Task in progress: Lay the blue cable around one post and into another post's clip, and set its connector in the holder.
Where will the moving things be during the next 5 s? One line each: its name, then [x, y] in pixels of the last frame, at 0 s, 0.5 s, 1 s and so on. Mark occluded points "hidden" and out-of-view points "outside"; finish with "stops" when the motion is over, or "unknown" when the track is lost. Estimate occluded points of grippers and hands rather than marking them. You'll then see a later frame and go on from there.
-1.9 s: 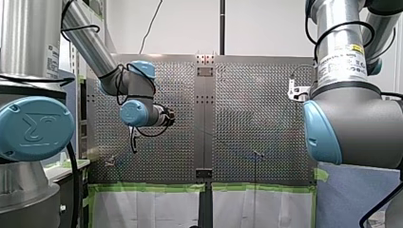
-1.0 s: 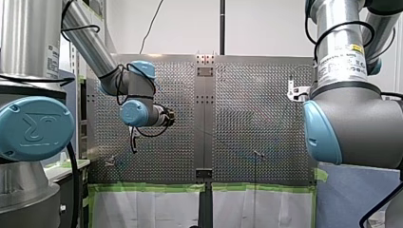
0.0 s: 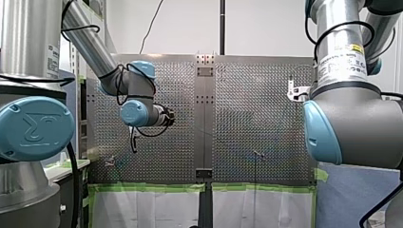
robot's left gripper: [171, 118] [171, 118] [171, 118] [171, 118] [171, 118] [171, 118] [168, 122] [169, 122] [171, 129] stops

